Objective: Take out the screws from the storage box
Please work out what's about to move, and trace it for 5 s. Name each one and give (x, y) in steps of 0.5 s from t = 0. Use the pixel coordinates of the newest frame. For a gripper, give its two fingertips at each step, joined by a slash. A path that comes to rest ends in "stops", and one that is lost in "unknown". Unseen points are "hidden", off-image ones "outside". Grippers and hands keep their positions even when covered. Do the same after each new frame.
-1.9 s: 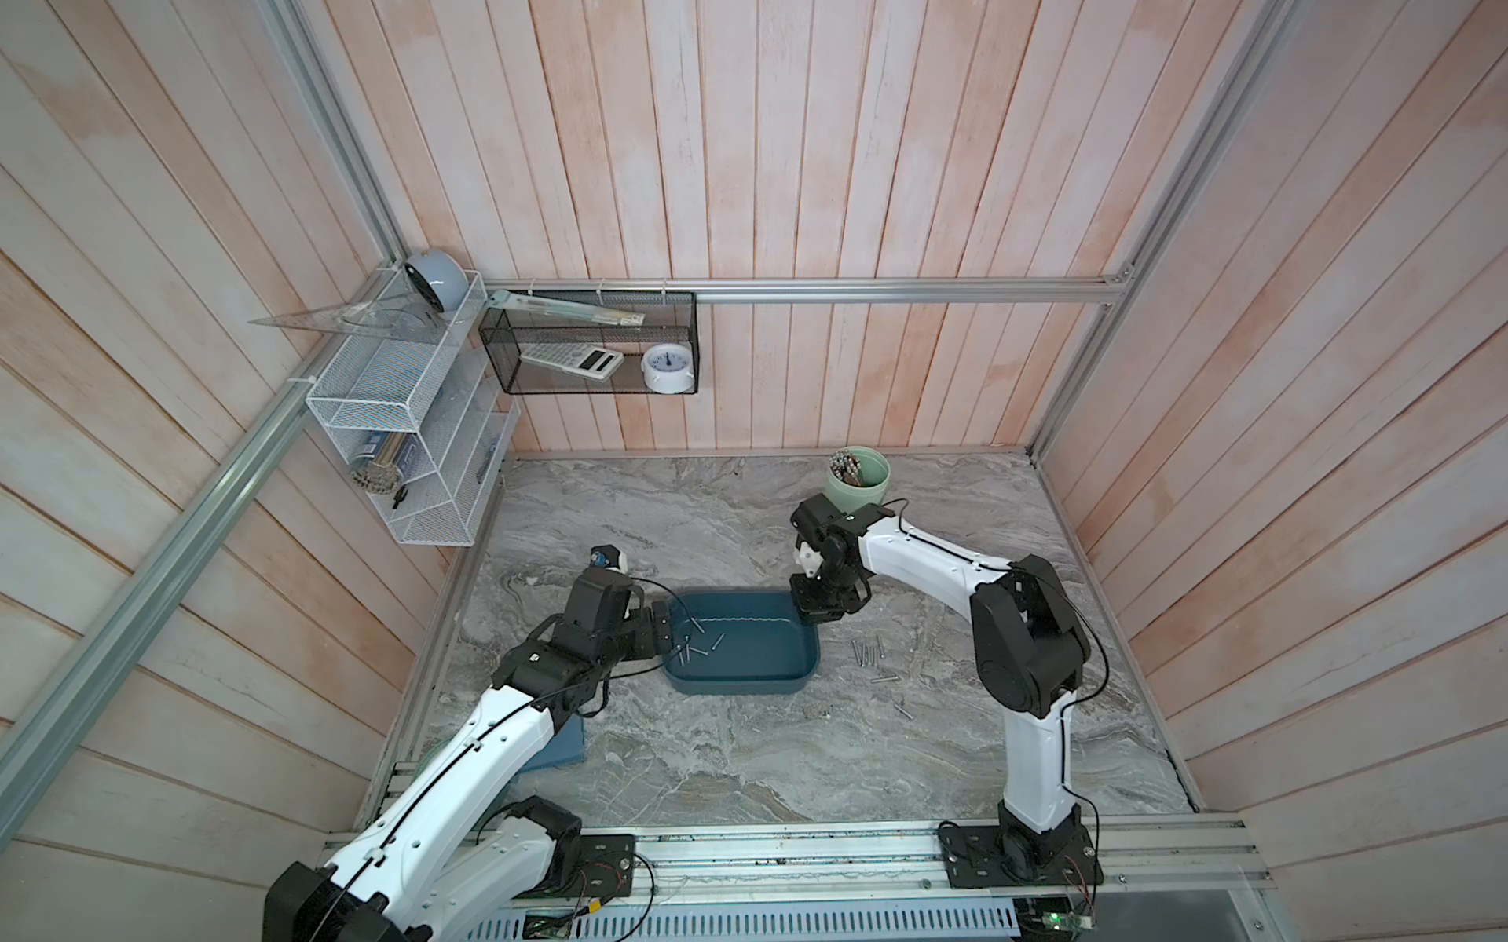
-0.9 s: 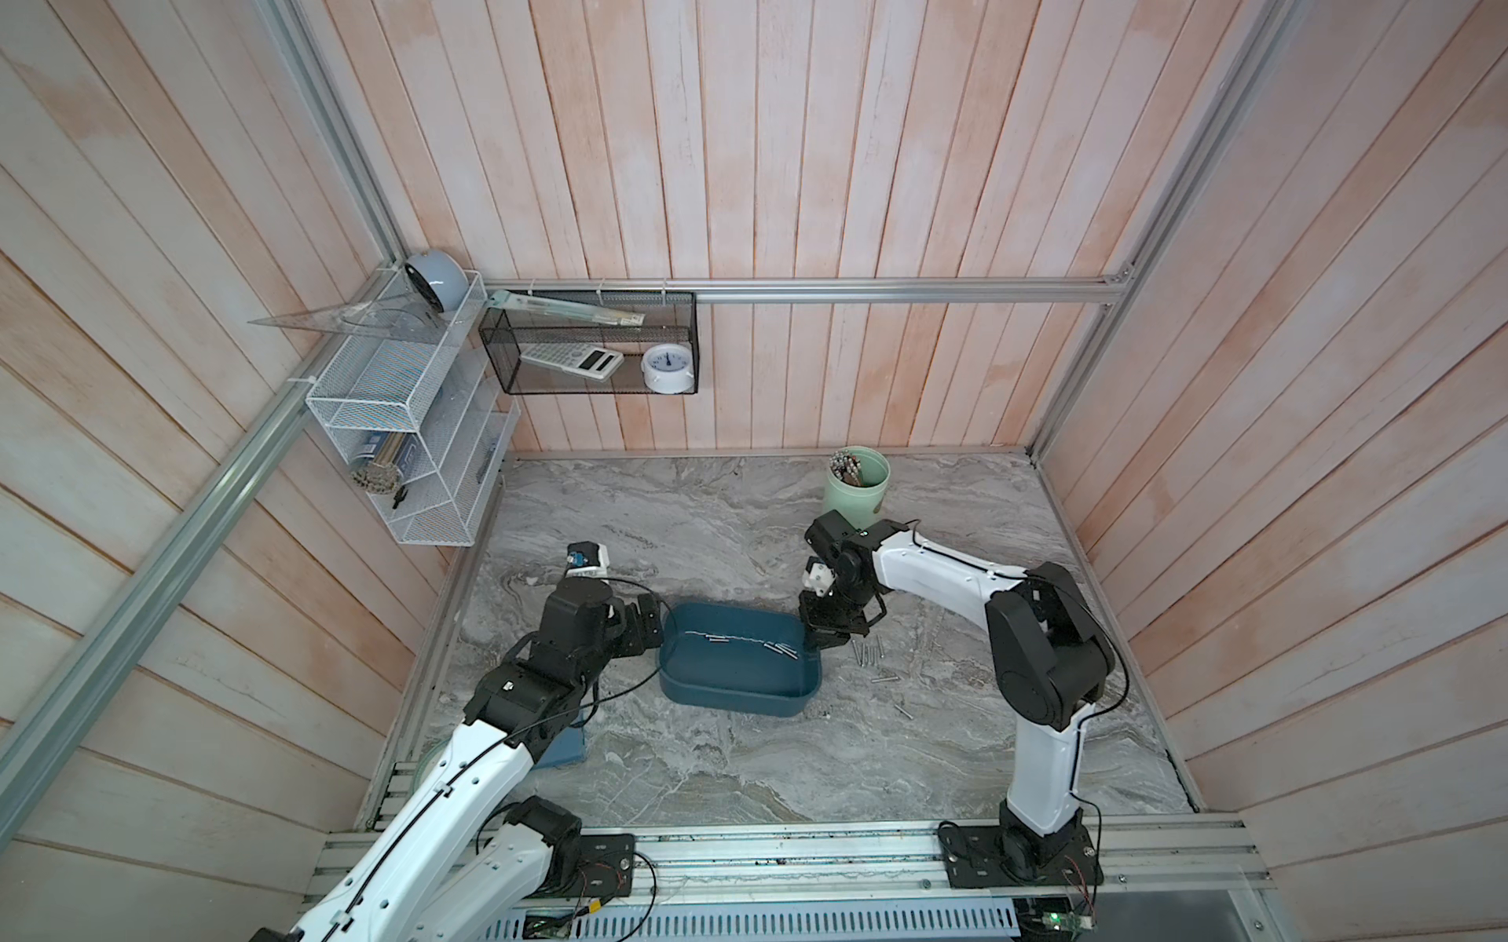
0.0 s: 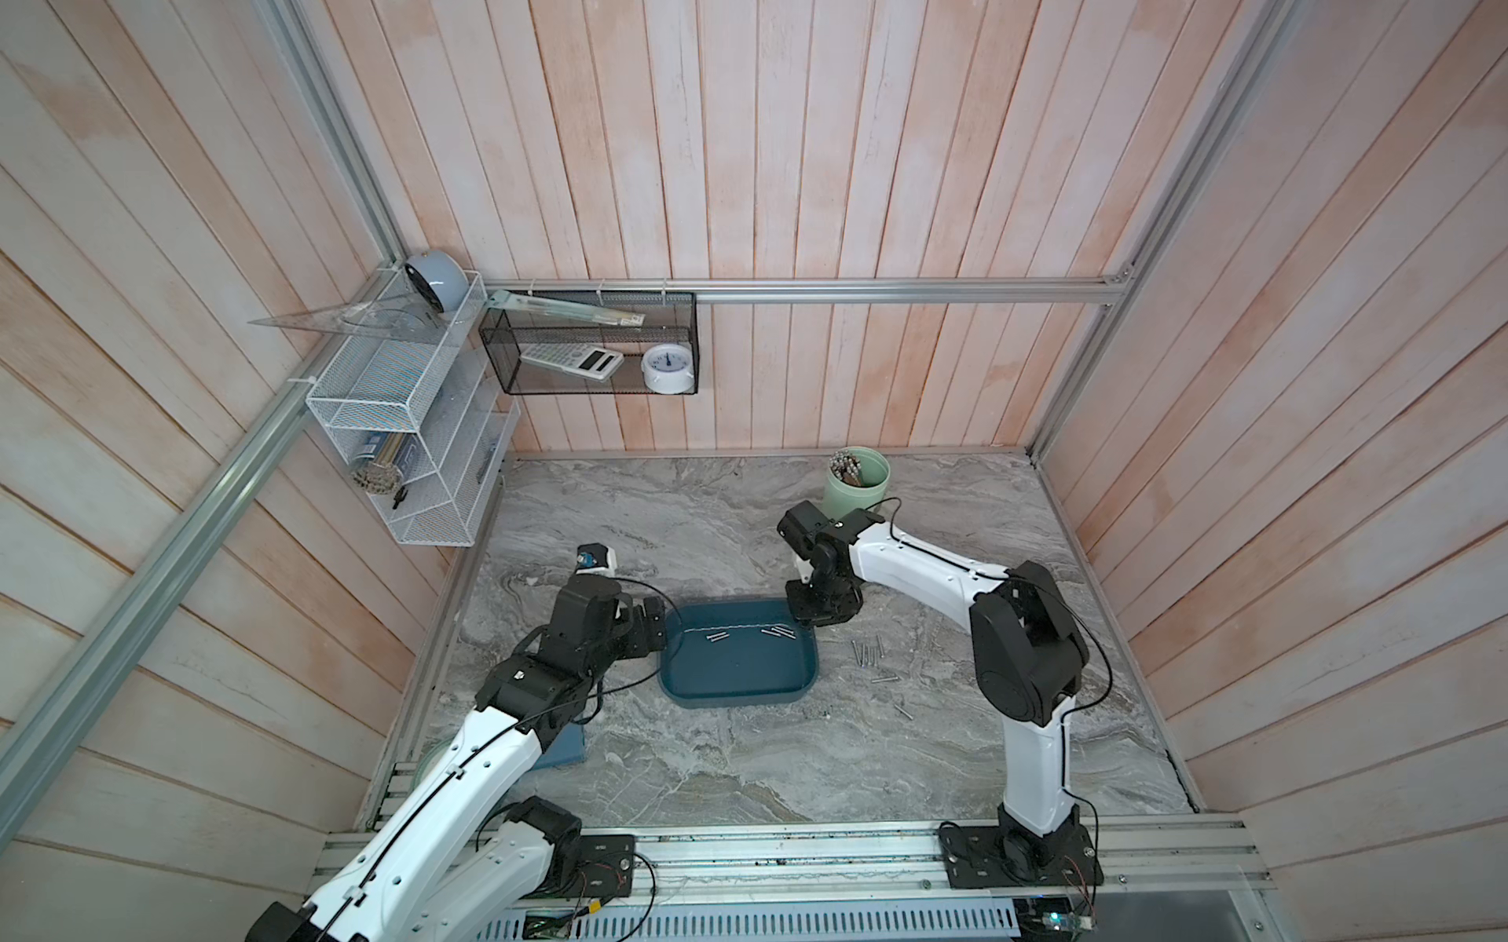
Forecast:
robot's right gripper: (801, 627)/(817, 625) (806, 590)/(815, 588) (768, 632)/(774, 629) stops

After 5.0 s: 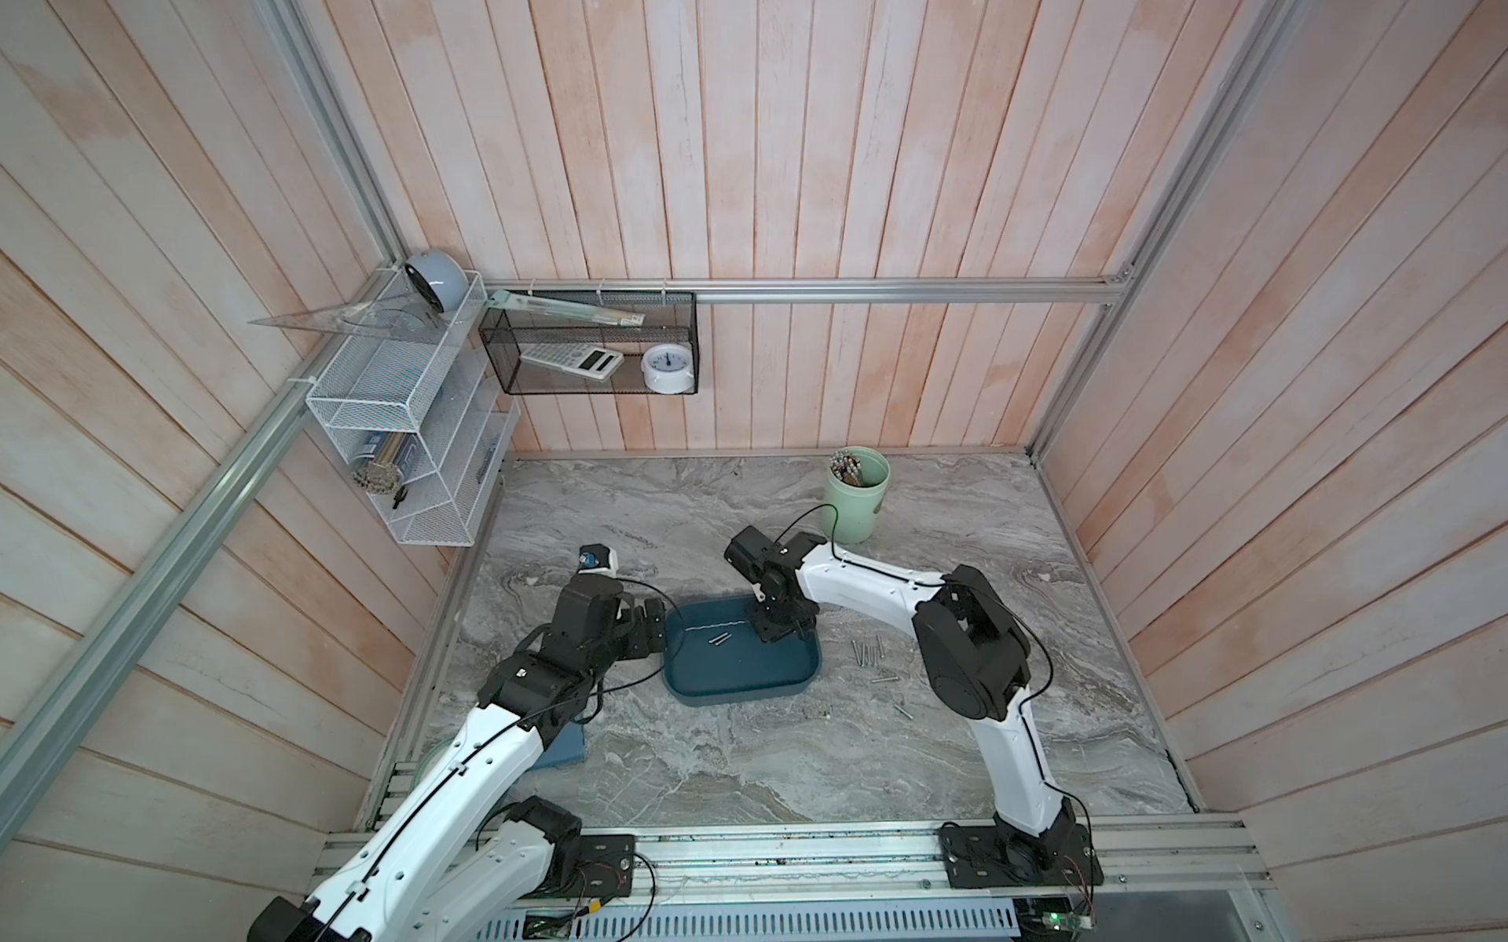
robot's right gripper: (771, 633)/(783, 627) (767, 635)/(776, 630) (766, 635)/(776, 631) (772, 644)/(783, 639) (780, 646)/(786, 643) (779, 643)/(785, 640) (776, 638)/(779, 636) (763, 617)/(766, 615) (851, 602)/(855, 602) (862, 634)/(865, 634) (864, 655)/(867, 655)

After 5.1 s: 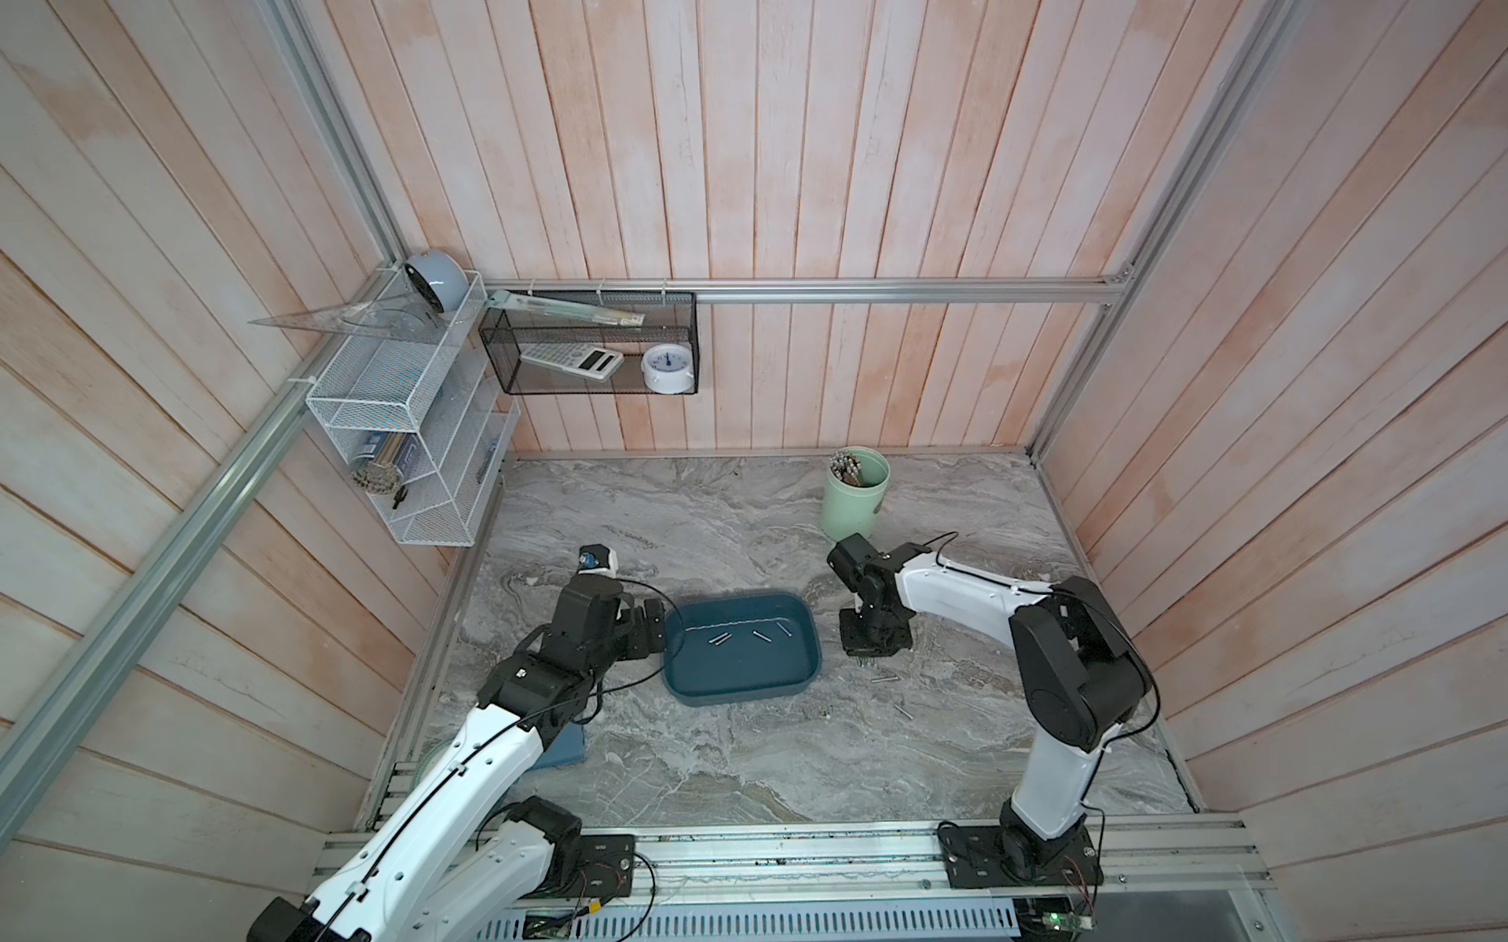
robot's left gripper: (602, 614)/(661, 608) (602, 614)/(661, 608) (601, 614)/(660, 607) (600, 613)/(659, 607) (599, 613)/(659, 606) (599, 613)/(658, 606) (599, 613)/(658, 606) (601, 614)/(660, 608) (629, 632)/(684, 626) (645, 640)/(698, 636) (683, 611)/(735, 611)
robot's right gripper: (864, 655)/(868, 655) (860, 651)/(875, 651) (885, 571)/(948, 578) (884, 558)/(943, 568) (757, 594)/(790, 584) (751, 630)/(768, 620) (756, 642)/(769, 635) (759, 642)/(763, 640) (760, 640)/(764, 638) (769, 609)/(773, 608) (868, 627)/(872, 627)

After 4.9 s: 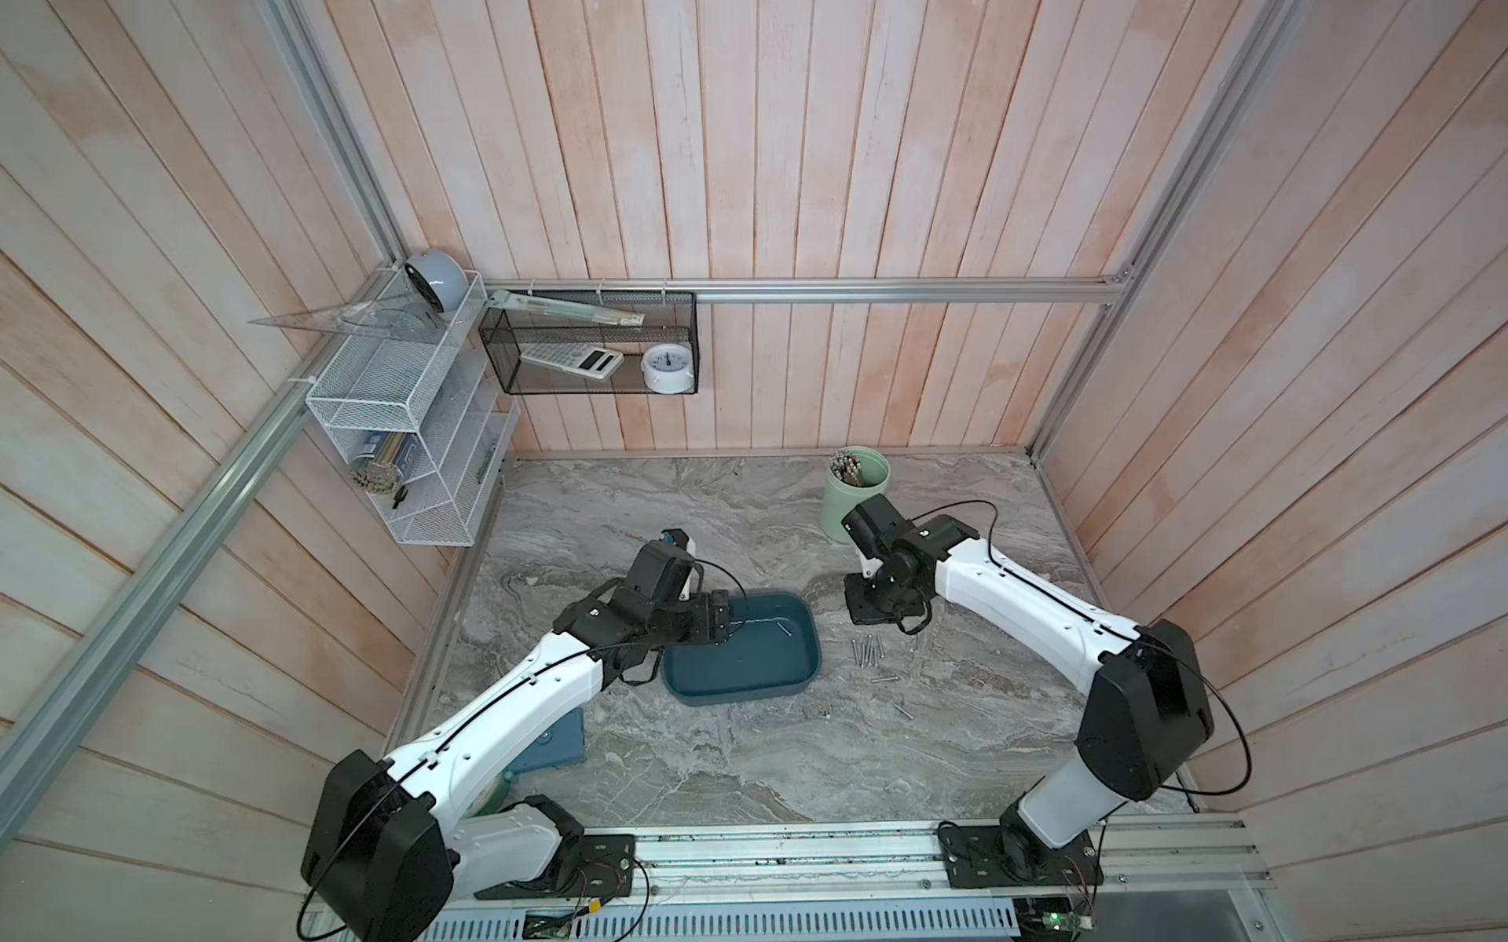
robot's right gripper: (862, 616)/(866, 616) (859, 648)/(862, 648) (857, 658)/(860, 658) (856, 659)/(862, 658) (857, 655)/(869, 654) (815, 612)/(839, 609) (769, 630)/(787, 623) (782, 633)/(793, 629) (781, 639)/(789, 636) (781, 639)/(785, 637) (769, 629)/(773, 627)

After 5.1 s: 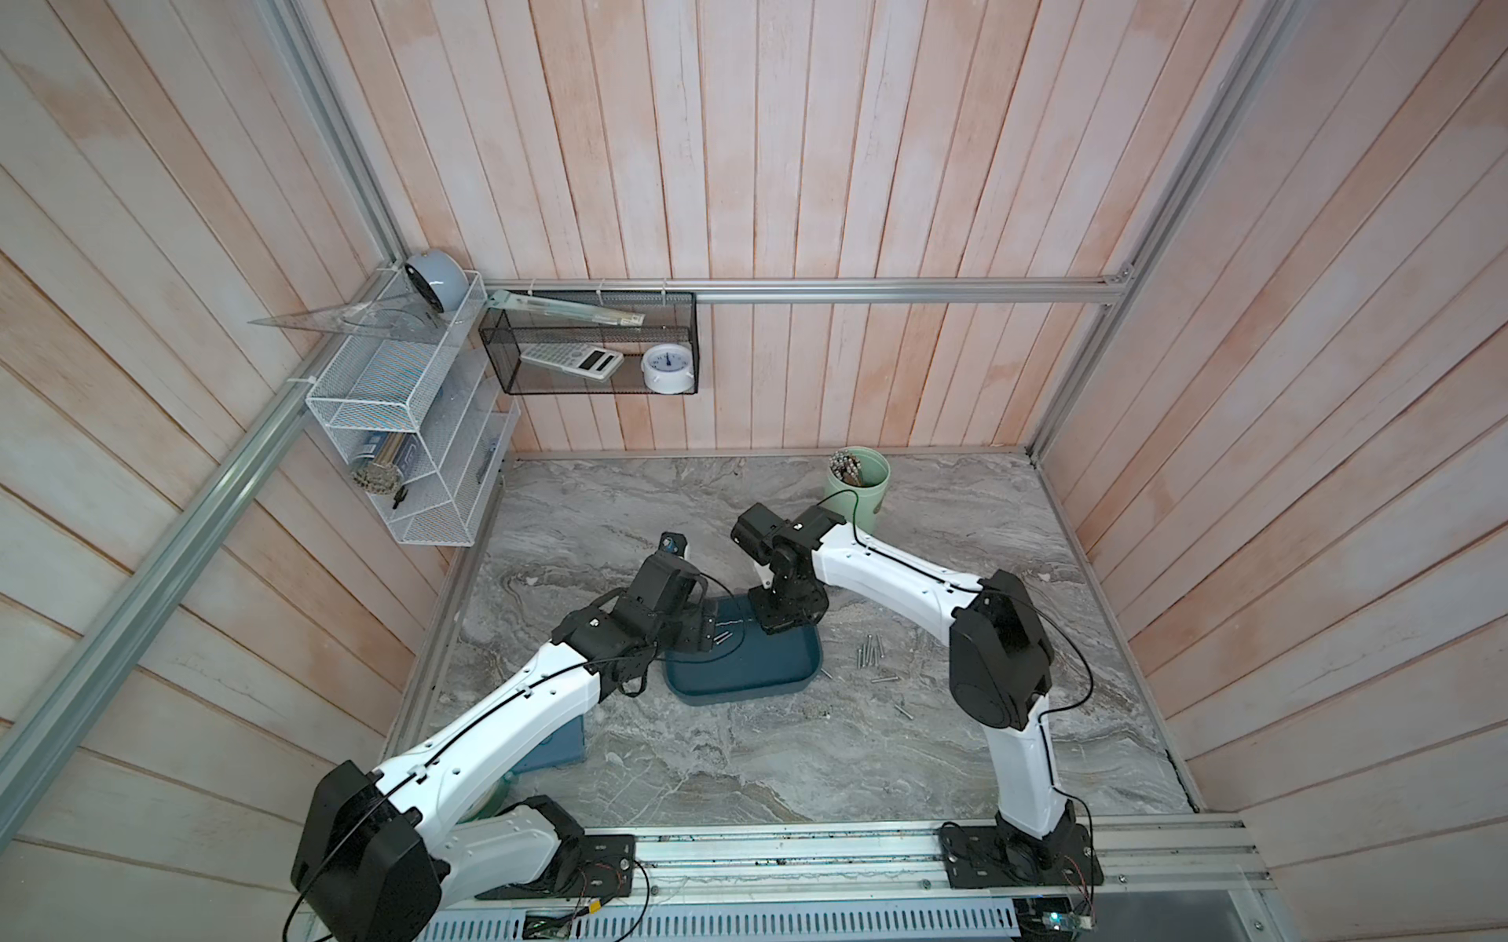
robot's left gripper: (654, 605)/(709, 613) (654, 605)/(709, 614) (654, 605)/(709, 614) (654, 605)/(709, 614) (648, 603)/(704, 612) (630, 590)/(688, 597) stops
robot's right gripper: (776, 629)/(781, 628) (843, 618)/(848, 618) (837, 652)/(841, 652) (837, 666)/(841, 665) (833, 645)/(849, 643) (739, 610)/(764, 608) (709, 635)/(736, 634) stops

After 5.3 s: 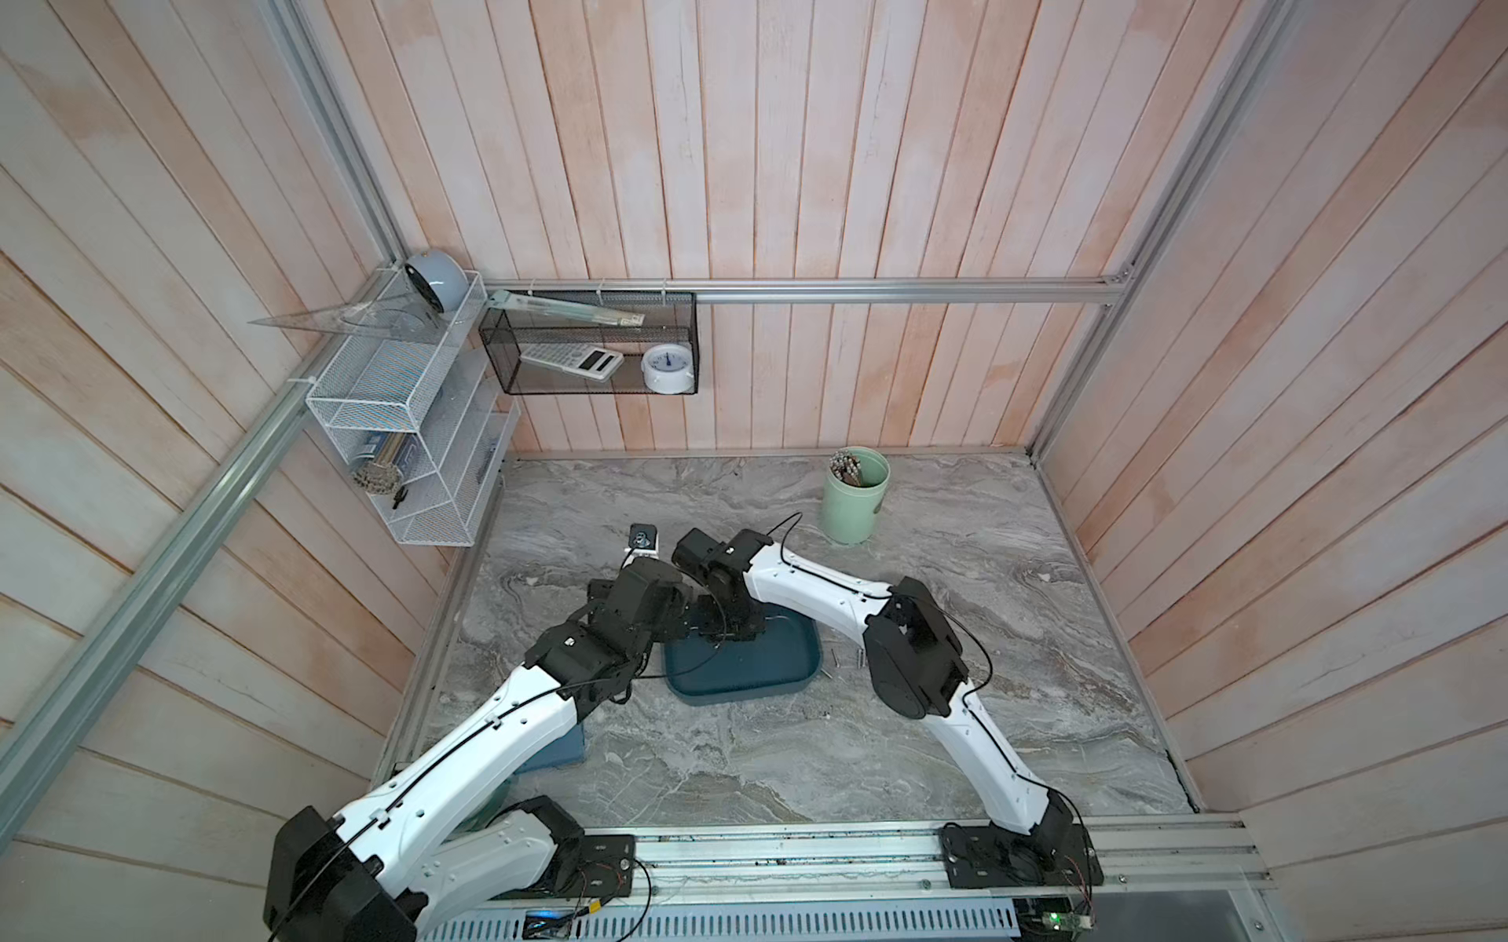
robot's right gripper: (718, 641)/(735, 640) (716, 646)/(732, 645) (724, 647)/(726, 647) (753, 628)/(755, 628) (751, 627)/(762, 626) (752, 631)/(764, 631) (758, 632)/(769, 631) (767, 634)/(775, 634) (764, 632)/(767, 631) (792, 596)/(795, 596) (862, 626)/(865, 626)

